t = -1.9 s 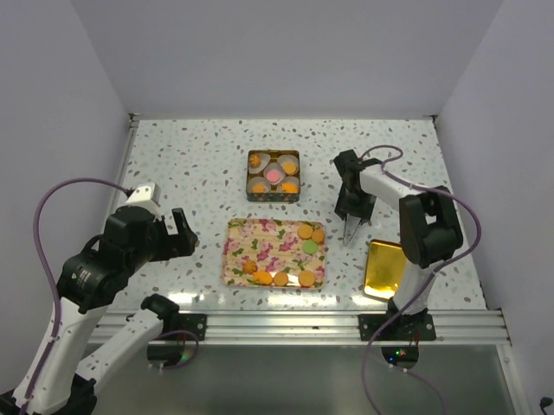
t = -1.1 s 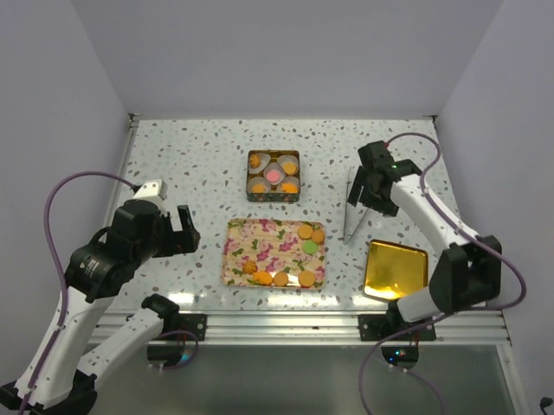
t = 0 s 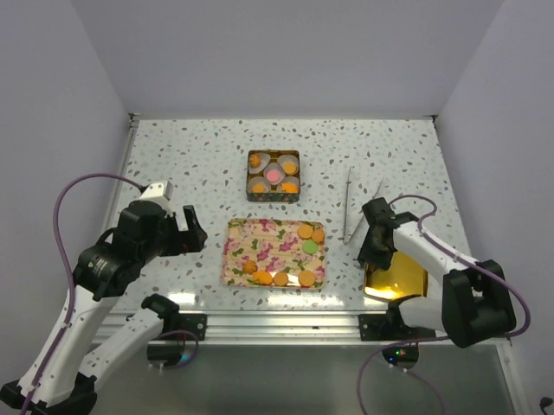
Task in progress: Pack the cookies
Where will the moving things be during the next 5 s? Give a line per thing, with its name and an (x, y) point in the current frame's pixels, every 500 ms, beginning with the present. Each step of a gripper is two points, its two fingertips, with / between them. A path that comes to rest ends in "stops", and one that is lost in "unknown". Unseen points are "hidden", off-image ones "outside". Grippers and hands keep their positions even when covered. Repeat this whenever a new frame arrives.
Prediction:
green Christmas tin lid with gold underside: (396, 271) (395, 266) (362, 216) (314, 142) (288, 106) (268, 101) (254, 102) (252, 105) (250, 111) (249, 119) (260, 130)
robot's left gripper: (173, 237)/(206, 234) (172, 235)/(205, 233) (173, 203)/(208, 201) (195, 148)/(222, 140) (239, 126)/(242, 114) (250, 113)/(242, 107) (240, 109)/(239, 108) (241, 108)/(240, 107) (241, 120)/(240, 119) (238, 127)/(238, 125) (241, 143)/(240, 134)
robot's right gripper: (363, 266)/(373, 270) (367, 267)/(367, 267) (361, 203)/(361, 203) (306, 129)/(306, 129) (312, 100)/(312, 100) (291, 106)/(291, 106) (294, 107)/(288, 111) (282, 134)/(283, 147) (279, 138)/(282, 147) (273, 141)/(275, 145) (279, 147)/(280, 149)

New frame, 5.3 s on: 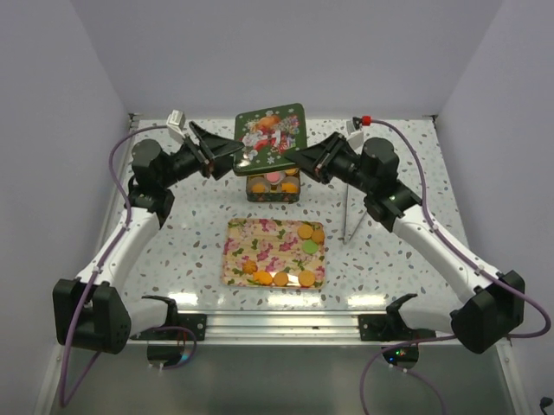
green Christmas tin lid with gold underside: (270, 139) (278, 152) (272, 155) (273, 156) (272, 159) (273, 163) (275, 168) (274, 171) (275, 173) (276, 174) (275, 169)
robot's left gripper: (241, 159)/(242, 144) (218, 175)/(234, 158) (233, 183)/(255, 171) (228, 179)/(253, 168) (223, 177)/(248, 167) (226, 179)/(250, 169) (234, 183)/(257, 174) (241, 178)/(263, 170) stops
robot's right gripper: (288, 155)/(289, 158) (289, 172)/(290, 175) (282, 165)/(284, 168) (289, 167)/(290, 170) (285, 167)/(285, 170) (286, 171)/(287, 174) (290, 175)/(291, 178) (292, 176)/(295, 184) (296, 178)/(300, 187) (299, 185)/(306, 193) (297, 177)/(304, 185)

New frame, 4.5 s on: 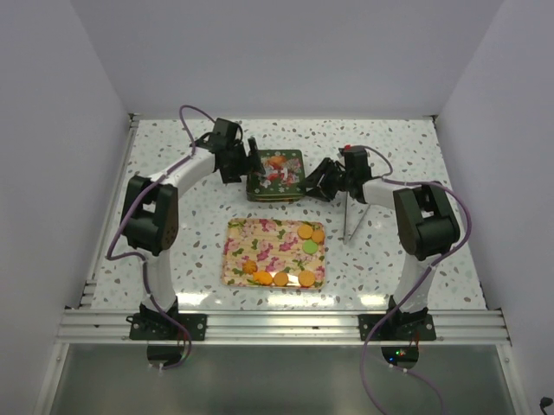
robot's left gripper: (241, 180)/(264, 172) (242, 180)/(265, 172) (245, 184)/(267, 176) (246, 184)/(267, 177) (247, 188)/(268, 182) (247, 188)/(269, 182) (245, 184)/(267, 177) (244, 181)/(265, 173) (245, 183)/(266, 176) stops
robot's right gripper: (299, 185)/(306, 193) (296, 176)/(303, 184) (288, 180)/(296, 187) (291, 181)/(299, 189) (295, 182)/(305, 189) (291, 149)/(301, 156) (290, 156)/(300, 164) (290, 156)/(300, 163) (293, 168)/(303, 175) stops

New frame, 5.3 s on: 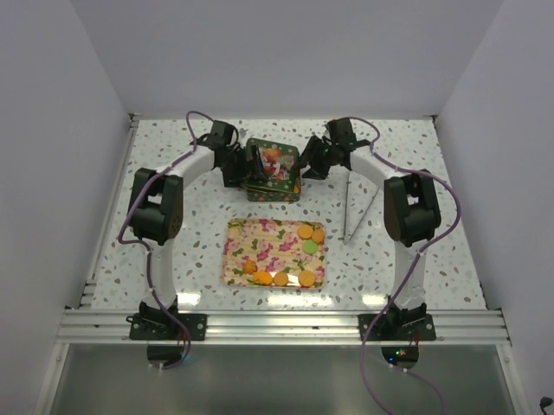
robot's left gripper: (245, 186)/(267, 179) (245, 182)/(267, 174) (245, 175)/(267, 168) (244, 181)/(266, 174) (245, 188)/(267, 181) (244, 199)/(267, 193) (240, 185)/(264, 179) (230, 165)/(254, 158) (219, 199)/(244, 192) stops
robot's right gripper: (293, 169)/(303, 176) (293, 169)/(303, 176) (293, 169)/(303, 176) (295, 172)/(301, 176) (298, 175)/(302, 178) (300, 180)/(304, 183) (303, 182)/(310, 186) (292, 131)/(303, 136) (284, 128)/(295, 134) (279, 133)/(290, 139) (276, 145)/(287, 150)

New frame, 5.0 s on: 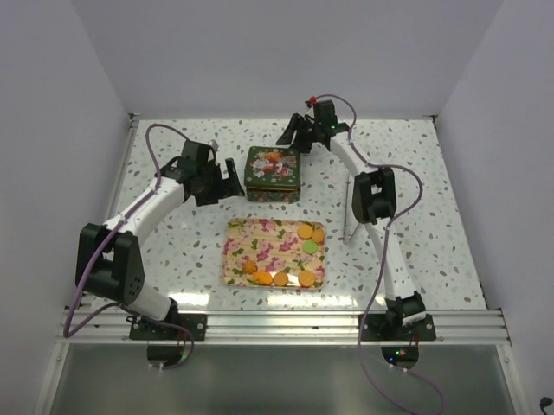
green Christmas tin lid with gold underside: (273, 168) (274, 172) (273, 175) stops
robot's left gripper: (218, 201)/(243, 194) (218, 195)/(243, 188) (231, 178)/(251, 173) (269, 172)/(269, 172) (271, 189)/(271, 189) (265, 184)/(267, 184) (225, 159)/(242, 152) (180, 177)/(207, 168) (149, 220)/(177, 206) (156, 208)/(184, 200) (158, 206)/(187, 202)
robot's right gripper: (276, 145)/(287, 150) (276, 150)/(287, 155) (277, 153)/(287, 158) (277, 154)/(287, 159) (278, 156)/(288, 161) (275, 150)/(292, 157) (284, 124)/(304, 133) (302, 132)/(325, 138) (306, 201)/(328, 201) (326, 213)/(350, 210) (331, 212)/(357, 209)

